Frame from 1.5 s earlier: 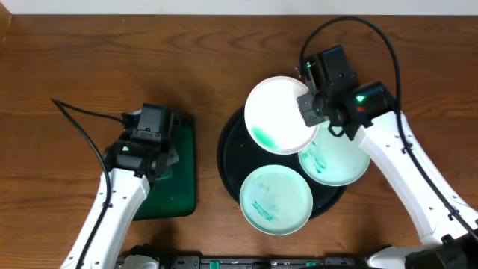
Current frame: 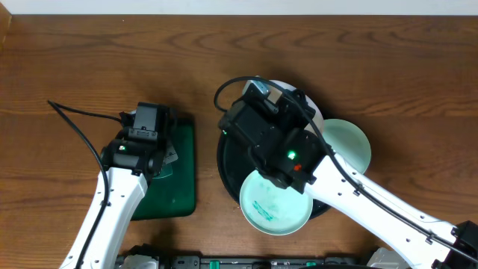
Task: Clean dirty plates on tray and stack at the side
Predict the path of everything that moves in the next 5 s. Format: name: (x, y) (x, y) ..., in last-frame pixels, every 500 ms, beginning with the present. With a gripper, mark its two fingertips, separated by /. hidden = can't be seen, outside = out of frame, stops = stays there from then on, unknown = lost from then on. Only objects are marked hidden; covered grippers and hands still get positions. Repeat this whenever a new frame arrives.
white plate: (284, 114) (290, 111) (296, 108) (303, 104) (317, 91) (310, 98) (305, 96) (300, 94) (326, 100) (397, 117) (409, 129)
robot's right gripper: (300, 93)/(300, 93) (303, 91)/(303, 91) (300, 94)/(300, 94) (346, 92)/(346, 92) (339, 75)/(339, 75) (323, 75)/(323, 75) (321, 75)/(321, 75) (301, 94)/(301, 94) (375, 98)/(375, 98) (428, 135)/(428, 135) (429, 154)/(430, 156)

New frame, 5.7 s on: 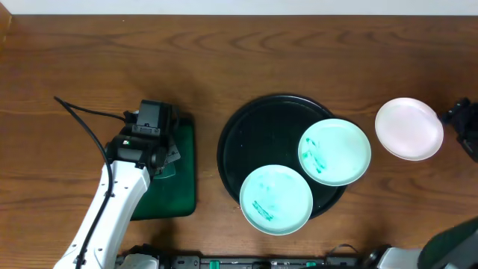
mint green plate: (335, 152) (335, 152) (335, 152) (335, 152) (329, 140) (322, 133) (306, 133) (290, 132) (281, 132) stops
green sponge: (164, 166) (164, 166) (164, 166) (164, 166) (164, 166) (164, 166) (185, 151) (207, 137) (239, 130) (261, 136) (268, 139)
robot's left gripper: (155, 152)/(157, 152) (155, 152)/(157, 152) (155, 152)/(157, 152) (155, 152)/(157, 152) (155, 153)/(157, 152) (155, 153)/(158, 152) (157, 153)/(159, 152) (183, 133)/(185, 132) (246, 126)/(248, 125) (280, 123)/(281, 122) (256, 136)/(258, 136)
robot's right gripper: (438, 114)/(461, 139) (371, 122)/(403, 140) (370, 136)/(393, 149) (361, 148)/(376, 155) (359, 155)/(359, 155) (353, 142)/(353, 142) (315, 135)/(315, 135) (312, 139)/(312, 139) (311, 140)/(311, 140) stops

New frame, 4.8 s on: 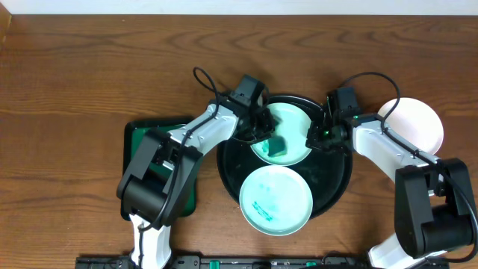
mint green plate: (281, 134) (276, 134) (276, 135) stops
mint green plate: (276, 200) (276, 202) (276, 202) (276, 203) (290, 204) (294, 205) stops
green sponge: (275, 139) (258, 140) (271, 139) (285, 138) (260, 138) (254, 138) (271, 139) (274, 138) (265, 135) (259, 129) (255, 120)
robot's left gripper: (271, 135)/(273, 134) (248, 135)/(251, 135) (284, 140)/(286, 139) (280, 135)/(282, 134) (249, 131)/(250, 130) (245, 137)/(247, 136) (274, 135)/(276, 135) (294, 135)/(296, 134) (261, 130)/(263, 130) (246, 134)/(248, 134) (248, 121)/(250, 121)

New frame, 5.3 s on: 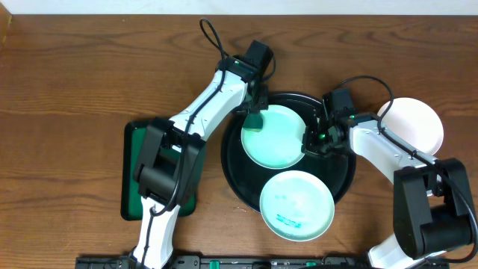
mint green plate: (274, 137) (274, 140) (274, 140) (274, 141) (274, 142) (274, 143) (274, 143) (275, 137) (276, 127) (283, 126) (293, 126)
green sponge: (253, 114) (275, 111) (264, 114) (275, 126) (286, 139) (280, 141) (254, 134) (220, 136) (180, 143) (168, 148) (169, 148)
robot's left gripper: (252, 107)/(254, 106) (279, 102)/(281, 102) (266, 106)/(268, 106) (254, 110)/(256, 111) (285, 133)/(286, 133) (286, 133)/(288, 134) (251, 131)/(253, 131) (214, 117)/(217, 117) (160, 129)/(163, 128) (163, 140)/(165, 139) (164, 139)/(166, 138)
robot's right gripper: (305, 151)/(305, 151) (306, 151)/(306, 151) (306, 152)/(306, 152) (306, 152)/(306, 152) (306, 152)/(306, 152) (306, 153)/(306, 153) (306, 151)/(306, 151) (306, 151)/(306, 151) (312, 122)/(312, 122) (310, 115)/(310, 115) (311, 107)/(311, 107)

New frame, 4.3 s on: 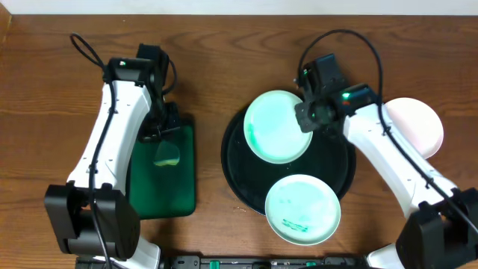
mint green plate: (279, 126) (289, 126) (299, 124) (307, 119) (300, 118) (285, 123) (288, 126) (302, 113) (386, 105) (427, 128) (409, 124)
robot's left gripper: (162, 139)/(164, 139) (163, 140)/(166, 139) (165, 137)/(167, 137) (166, 137)/(168, 136) (166, 137)/(168, 136) (166, 137)/(169, 136) (166, 136)/(169, 136) (166, 136)/(169, 136) (167, 136)/(169, 135) (167, 134)/(169, 133) (169, 132)/(171, 131)
robot's right gripper: (309, 115)/(309, 115) (310, 110)/(310, 110) (314, 102)/(314, 102) (310, 96)/(310, 96) (313, 93)/(313, 93) (278, 117)/(278, 117) (335, 87)/(335, 87) (311, 108)/(311, 108) (428, 123)/(428, 123) (456, 152)/(456, 152) (431, 147)/(431, 147)

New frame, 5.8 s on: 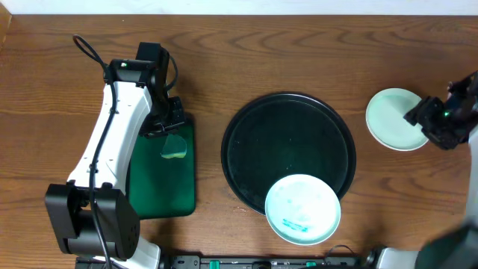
mint green plate: (302, 210) (302, 210) (302, 210) (302, 210) (302, 210) (300, 209) (291, 204) (290, 196) (293, 176) (293, 156) (289, 155)
robot's right gripper: (403, 116)/(422, 131) (348, 130)/(383, 141) (350, 153)/(383, 165) (335, 212)/(364, 231) (335, 203)/(359, 223) (313, 204)/(339, 217) (306, 210)/(321, 219) (316, 215)/(316, 215) (330, 183)/(330, 183) (324, 168)/(324, 168) (294, 163)/(325, 174)

